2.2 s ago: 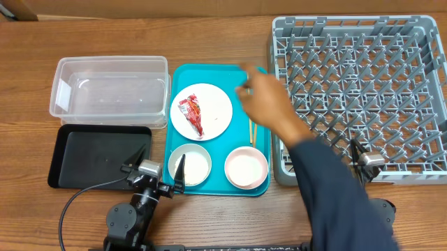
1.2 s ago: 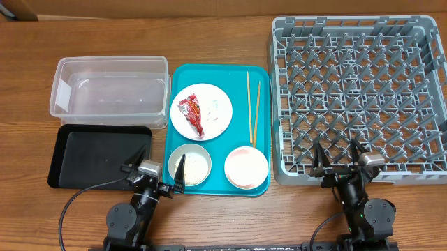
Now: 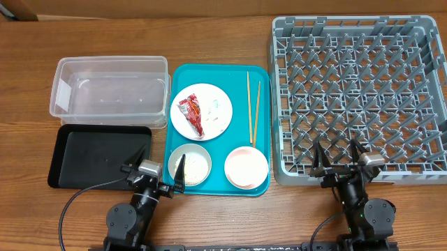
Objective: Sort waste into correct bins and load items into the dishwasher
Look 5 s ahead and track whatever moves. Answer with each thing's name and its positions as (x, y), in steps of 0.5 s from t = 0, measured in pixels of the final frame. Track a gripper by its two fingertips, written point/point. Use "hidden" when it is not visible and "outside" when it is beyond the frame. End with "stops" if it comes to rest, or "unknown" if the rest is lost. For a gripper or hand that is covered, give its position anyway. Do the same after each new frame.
white cup: (246, 167) (246, 167) (246, 167) (246, 167) (246, 167) (246, 167) (246, 167) (244, 149) (237, 115) (238, 104) (252, 105)
robot's left gripper: (147, 145)/(183, 155) (147, 145)/(183, 155) (147, 145)/(183, 155) (146, 144)/(183, 154) (144, 139)/(182, 152) (145, 123)/(185, 130) (200, 144)/(223, 148) (235, 167)/(235, 167) (224, 108)/(224, 108) (233, 105)/(233, 105) (237, 111)/(240, 108)
robot's right gripper: (317, 143)/(352, 140) (317, 143)/(352, 140) (317, 143)/(352, 140) (315, 144)/(349, 139) (311, 150)/(342, 145) (318, 114)/(354, 117) (306, 111)/(339, 116) (305, 113)/(338, 118) (296, 116)/(324, 117) (250, 118)/(266, 98) (248, 119)/(258, 106)

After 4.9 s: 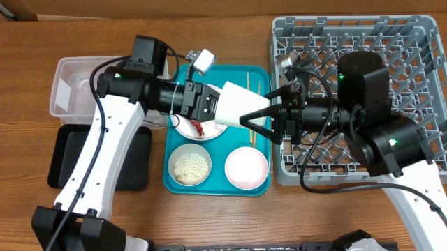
white cup: (242, 107) (286, 113) (306, 155) (303, 155) stops
grey bowl: (190, 165) (190, 165) (190, 165) (190, 165) (189, 164) (188, 159) (162, 142) (135, 135) (124, 134) (125, 132) (127, 131)
white rice: (191, 168) (191, 168) (191, 168) (191, 168) (190, 167) (188, 163) (158, 148) (131, 148) (122, 154) stops
robot's left gripper: (238, 109)/(239, 108) (208, 121)/(229, 116) (195, 128)/(220, 125) (193, 147)/(219, 147) (203, 162)/(214, 161) (206, 166)/(206, 166) (172, 129)/(172, 129) (130, 126)/(130, 125) (114, 126)/(114, 126) (116, 125)/(116, 125) (119, 126)/(119, 126)
robot's right gripper: (244, 120)/(252, 105) (300, 121)/(320, 125) (300, 153)/(325, 164) (292, 112)/(321, 125) (296, 105)/(327, 117) stops

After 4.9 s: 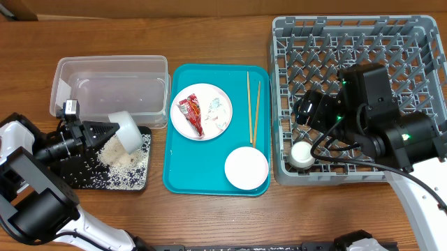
grey bowl: (126, 132) (132, 131) (146, 137) (181, 149) (192, 166) stops
crumpled white napkin: (215, 112) (215, 112) (215, 112) (215, 112) hidden (215, 112) (214, 112) (165, 79) hidden hidden (132, 100)
red wrapper: (192, 114) (192, 114) (192, 114) (192, 114) (192, 114) (192, 114) (192, 114) (192, 114) (187, 109) (174, 95) (160, 84)
robot's left gripper: (119, 126)/(119, 125) (125, 125)/(125, 125) (143, 129)/(143, 129) (197, 145)/(197, 145) (203, 156)/(210, 156) (199, 98)/(224, 98) (210, 102)/(210, 102) (131, 76)/(145, 72) (186, 97)/(204, 97) (198, 118)/(198, 118) (138, 78)/(151, 74)

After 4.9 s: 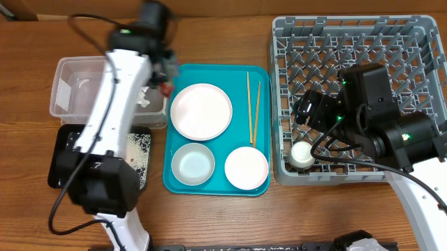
red wrapper: (163, 84) (147, 87) hidden hidden (140, 88) stops
robot's left gripper: (155, 76)/(156, 76) (134, 88)/(154, 85) (115, 97)/(163, 97) (118, 95)/(165, 96) (115, 70)/(168, 76) (113, 93)/(162, 103) (119, 133)/(162, 139) (126, 143)/(165, 147) (133, 146)/(170, 150) stops
robot's right gripper: (296, 108)/(329, 120) (299, 103)/(332, 116) (299, 101)/(335, 115) stops

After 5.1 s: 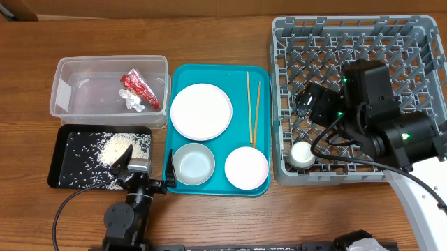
pink bowl: (247, 168) (247, 168) (247, 168) (247, 168) (248, 166) (248, 167) (244, 150) (251, 112) (314, 75) hidden (358, 83)
robot's right gripper: (299, 99)/(335, 113) (268, 124)/(296, 124) (235, 161)/(253, 152) (254, 158)/(257, 157) (236, 156)/(256, 141) (249, 157)/(258, 146) (260, 144)/(260, 144) (277, 106)/(277, 106) (396, 93)/(396, 93) (390, 100)/(390, 100) (366, 97)/(368, 98)

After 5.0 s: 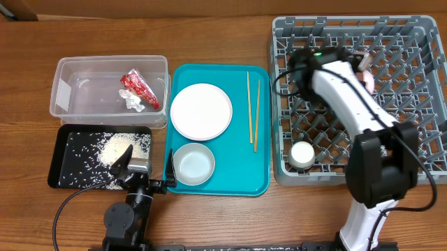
grey bowl: (193, 164) (193, 164) (193, 164) (193, 164) (193, 164) (196, 165) (225, 163) (314, 131) (402, 100) (384, 97) hidden
pink bowl: (358, 83) (354, 91) (360, 84) hidden (329, 109) stops
robot's right gripper: (366, 97)/(368, 98) (369, 101)/(370, 101) (370, 98)/(372, 99) (339, 114)/(348, 116) (234, 120)/(251, 120) (211, 170)/(223, 170) (239, 167)/(239, 167) (370, 93)/(371, 93) (409, 115)/(409, 115) (391, 113)/(392, 113) (357, 116)/(369, 119)

